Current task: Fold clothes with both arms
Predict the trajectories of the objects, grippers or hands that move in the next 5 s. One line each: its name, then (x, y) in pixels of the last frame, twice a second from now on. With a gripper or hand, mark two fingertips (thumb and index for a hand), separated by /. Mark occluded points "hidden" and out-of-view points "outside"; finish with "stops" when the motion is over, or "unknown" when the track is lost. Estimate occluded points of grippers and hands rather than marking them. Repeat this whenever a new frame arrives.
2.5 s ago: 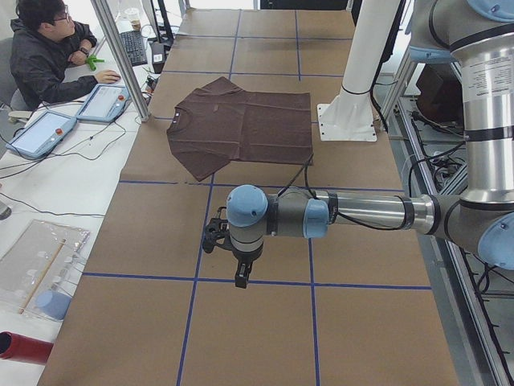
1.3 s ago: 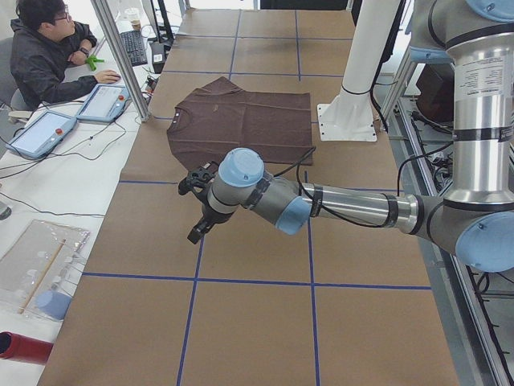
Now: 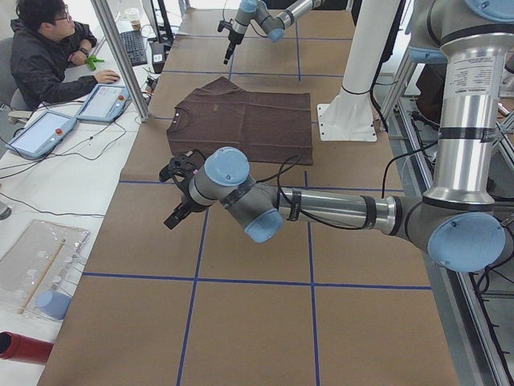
hand on the right: (112, 72)/(120, 76) (112, 72)/(120, 76) (112, 72)/(120, 76) (112, 72)/(120, 76) (109, 71)/(118, 74) (105, 70)/(113, 72) (100, 68)/(109, 69) (90, 68)/(98, 70) (77, 70)/(83, 72) (63, 72)/(69, 75) (63, 72)/(69, 75)
hand on the left: (71, 55)/(69, 61) (71, 55)/(69, 61) (71, 55)/(69, 61) (71, 55)/(69, 61) (70, 56)/(69, 62) (69, 58)/(68, 65) (67, 60)/(67, 67) (65, 61)/(65, 68) (61, 62)/(63, 69) stops
robot's right gripper: (225, 67)/(228, 62) (222, 76)/(224, 71) (221, 78)/(223, 72) (221, 80)/(223, 74) (221, 80)/(223, 75) (221, 80)/(222, 75) (221, 81)/(222, 76) (221, 79)/(221, 78) (217, 79)/(217, 79) (213, 85)/(213, 85) (214, 95)/(214, 95)

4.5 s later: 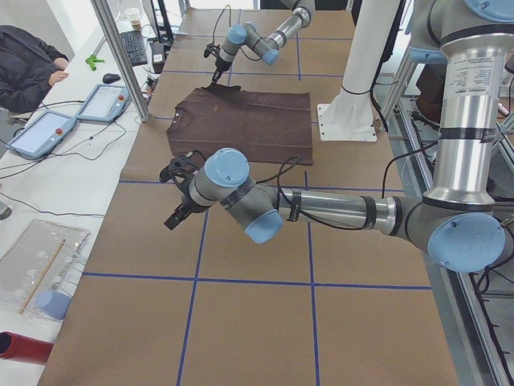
green-handled reacher tool: (93, 61) (93, 61) (93, 61) (93, 61) (93, 60) (91, 58) (88, 54) (81, 49) (73, 45) (57, 41) (40, 37)
hand on the right: (63, 72)/(69, 75) (63, 72)/(69, 75) (63, 72)/(69, 75) (63, 72)/(69, 75) (67, 69)/(73, 72) (77, 62)/(84, 65) (80, 57)/(85, 62) (70, 56)/(75, 62) (60, 52)/(65, 58) (48, 44)/(54, 49) (37, 35)/(42, 40)
hand on the left: (57, 64)/(60, 69) (57, 64)/(60, 69) (57, 64)/(60, 69) (57, 64)/(60, 69) (57, 63)/(61, 68) (58, 61)/(63, 65) (59, 60)/(64, 64) outside (67, 51)/(71, 57) (58, 49)/(60, 51) (48, 46)/(47, 45)
robot's left gripper: (171, 223)/(192, 203) (171, 223)/(192, 203) (171, 223)/(192, 203) (181, 211)/(200, 193) (187, 191)/(197, 173) (194, 175)/(196, 165) (195, 177)/(196, 168) (196, 180)/(198, 170) (198, 181)/(200, 172) stops
robot's right gripper: (213, 85)/(213, 85) (214, 95)/(214, 95) (212, 98)/(214, 93) (207, 78)/(210, 68) (214, 50)/(214, 41) (218, 44)/(217, 36) stops

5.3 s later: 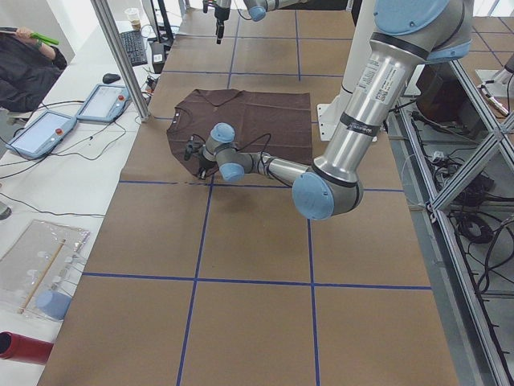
hand on the right: (29, 30)/(34, 34) (30, 30)/(35, 33) (31, 30)/(37, 33) (36, 29)/(42, 32) (41, 28)/(47, 32) (44, 28)/(50, 32) (44, 29)/(50, 32) stops
hand on the left: (41, 45)/(39, 41) (43, 45)/(40, 41) (44, 46)/(42, 42) (46, 44)/(43, 39) (47, 42)/(45, 37) (48, 41)/(46, 36) (48, 42)/(46, 37) stops
robot's left gripper: (198, 177)/(199, 174) (198, 163)/(198, 162) (205, 147)/(205, 147) (206, 143)/(206, 143) (205, 141)/(205, 141) (205, 144)/(206, 137) (213, 146)/(216, 130) (244, 147)/(246, 130) (288, 154)/(285, 143) (308, 163)/(305, 155) (312, 165)/(309, 157)
robot's right gripper: (218, 44)/(218, 36) (218, 44)/(218, 36) (218, 44)/(218, 36) (218, 44)/(218, 36) (219, 45)/(218, 36) (220, 48)/(220, 41) (235, 65)/(238, 58) (269, 78)/(273, 73) (288, 83)/(292, 78) stops

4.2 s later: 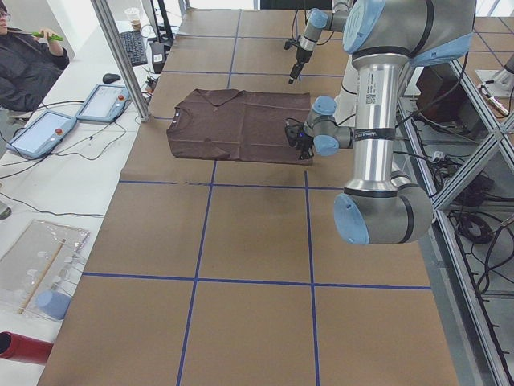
robot's left gripper: (299, 159)/(296, 150) (310, 164)/(307, 156) (312, 165)/(309, 157) (313, 165)/(310, 159) (312, 165)/(310, 160) (312, 165)/(310, 160) (311, 162)/(311, 162) (311, 157)/(311, 157) stops
robot's right gripper: (290, 84)/(294, 79) (291, 84)/(295, 79) (291, 84)/(295, 79) (291, 84)/(296, 80) (291, 84)/(296, 80) (291, 84)/(295, 80) (291, 85)/(296, 80) (296, 90)/(300, 85) (303, 94)/(307, 89) (303, 96)/(307, 92) (304, 96)/(306, 94)

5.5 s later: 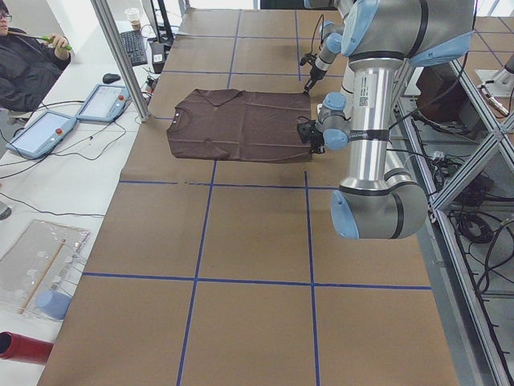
brown T-shirt: (242, 126) (250, 122) (258, 118) (247, 121) (239, 124) (236, 126) stops
green-handled reacher tool: (46, 39) (48, 40) (50, 41) (53, 43) (56, 45) (59, 46) stops
hand on the right: (57, 35)/(63, 40) (59, 36)/(65, 41) (61, 37)/(67, 42) (67, 41)/(73, 45) (72, 44)/(78, 48) (74, 45)/(80, 49) stops
hand on the left: (56, 48)/(58, 43) (57, 49)/(59, 44) (58, 49)/(60, 45) (59, 51)/(63, 47) (61, 52)/(65, 48) (62, 53)/(67, 50) stops
robot's left gripper: (311, 152)/(311, 152) (322, 120)/(322, 120) (319, 100)/(319, 100) (277, 107)/(277, 107) (238, 121)/(238, 121) (215, 142)/(215, 142) (209, 153)/(209, 153) (209, 154)/(209, 154) (208, 155)/(211, 147) (235, 160)/(238, 145) (265, 163)/(264, 154)
robot's right gripper: (305, 94)/(305, 94) (307, 72)/(307, 72) (307, 50)/(307, 50) (275, 50)/(275, 50) (239, 61)/(239, 61) (224, 78)/(224, 78) (220, 84)/(220, 84) (218, 83)/(218, 83) (214, 83)/(218, 78) (213, 80)/(220, 72) (214, 80)/(221, 72)

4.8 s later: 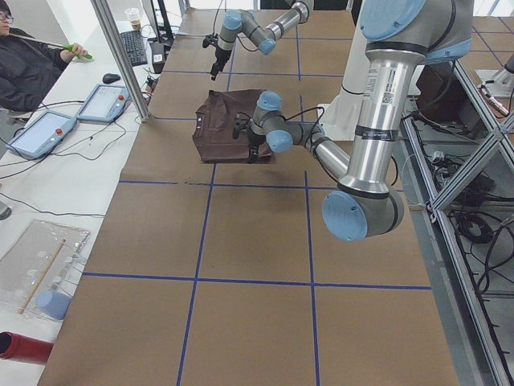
brown T-shirt: (234, 127) (234, 127) (233, 129) (231, 131) (229, 134) (219, 140) (208, 147) (204, 149) stops
green-handled reacher tool: (63, 47) (63, 47) (63, 45) (64, 42) (64, 38) (65, 38) (65, 37) (67, 35) (68, 32) stops
hand on the right: (77, 45)/(84, 50) (77, 45)/(84, 50) (77, 43)/(84, 48) (78, 40)/(84, 44) (78, 38)/(84, 41) (78, 37)/(84, 41) (78, 37)/(84, 40) (79, 34)/(85, 36) (80, 32)/(86, 33) stops
hand on the left: (63, 53)/(69, 51) (63, 53)/(69, 51) (65, 52)/(70, 50) (67, 51)/(72, 48) (69, 50)/(74, 46) (69, 50)/(74, 46) (69, 50)/(74, 45) (71, 47)/(76, 43) (72, 45)/(77, 40) stops
robot's left gripper: (255, 164)/(255, 149) (270, 162)/(268, 153) (269, 158)/(268, 152) (268, 156)/(268, 156) (249, 166)/(249, 166) (198, 177)/(198, 177) (162, 173)/(162, 172) (152, 177)/(153, 175) (156, 177)/(164, 163) (162, 175)/(171, 160) (163, 175)/(172, 160)
robot's right gripper: (213, 80)/(220, 72) (214, 79)/(221, 71) (214, 79)/(221, 71) (214, 79)/(221, 71) (214, 79)/(221, 71) (214, 79)/(221, 71) (214, 79)/(221, 71) (217, 83)/(224, 75) (214, 96)/(222, 87) (214, 110)/(221, 102) (218, 115)/(223, 108)

